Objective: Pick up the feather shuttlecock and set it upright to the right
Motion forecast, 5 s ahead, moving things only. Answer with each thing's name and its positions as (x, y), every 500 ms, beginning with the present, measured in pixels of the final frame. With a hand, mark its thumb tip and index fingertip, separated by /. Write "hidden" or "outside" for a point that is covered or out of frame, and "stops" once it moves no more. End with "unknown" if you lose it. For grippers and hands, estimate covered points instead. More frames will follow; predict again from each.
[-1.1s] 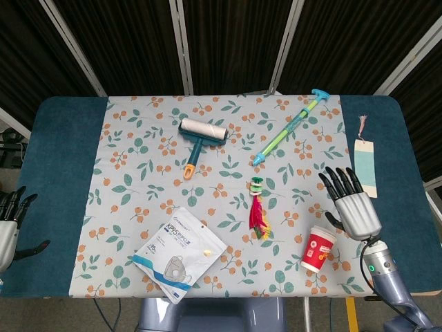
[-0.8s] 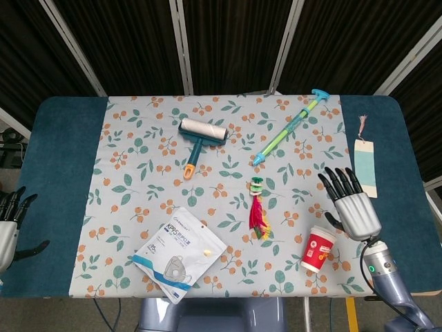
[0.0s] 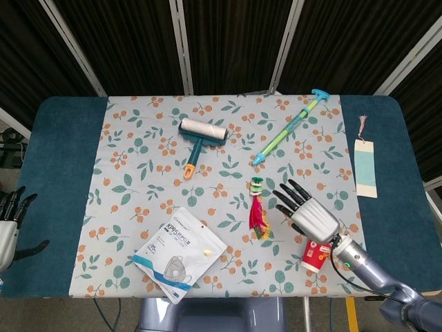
colorful feather shuttlecock: (258, 210) (258, 210) (258, 210) (258, 210) (258, 210) (258, 210) (258, 210) (258, 210) (258, 210) (259, 204) (267, 199)
right robot hand: (292, 225)/(277, 206) (271, 232)/(258, 216) (271, 229)/(260, 214) (271, 229)/(260, 214) (269, 229)/(260, 215) (268, 228)/(260, 216) (266, 228)/(258, 216) (264, 228)/(257, 217) (261, 226)/(255, 219) (262, 216)/(255, 209) (268, 198)/(264, 190)

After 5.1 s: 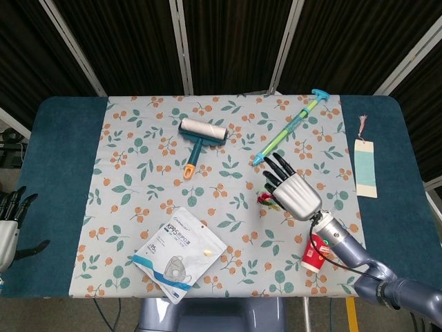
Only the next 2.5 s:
colorful feather shuttlecock: (269, 198) (277, 192) (287, 182) (292, 180) (295, 185) (298, 190)
right robot hand: (270, 194)/(266, 186) (281, 182)/(278, 175) (291, 175)/(288, 168) (297, 174)/(295, 167) (306, 177)/(302, 164) (324, 179)/(314, 153)

